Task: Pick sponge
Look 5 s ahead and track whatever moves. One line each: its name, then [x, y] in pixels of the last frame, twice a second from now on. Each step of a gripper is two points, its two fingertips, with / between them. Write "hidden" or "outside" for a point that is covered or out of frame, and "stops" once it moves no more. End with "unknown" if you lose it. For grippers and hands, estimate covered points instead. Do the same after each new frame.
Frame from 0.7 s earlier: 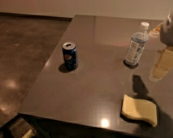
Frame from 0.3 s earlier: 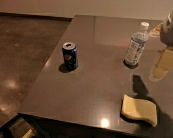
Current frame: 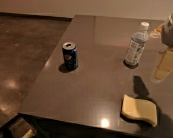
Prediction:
yellow sponge: [139, 110] [139, 110] [139, 110] [139, 110] [139, 110] [139, 110] [139, 110] [139, 108] [139, 102] [142, 91] [147, 82]
robot gripper: [151, 35]/[154, 81] [155, 45]/[160, 96] [153, 56]/[160, 111] [148, 67]/[156, 124] [144, 75]/[154, 133] [142, 82]/[151, 136] [139, 87]/[148, 134] [138, 95]/[141, 118] [139, 92]/[141, 109] [142, 82]/[144, 98] [147, 72]/[149, 89]

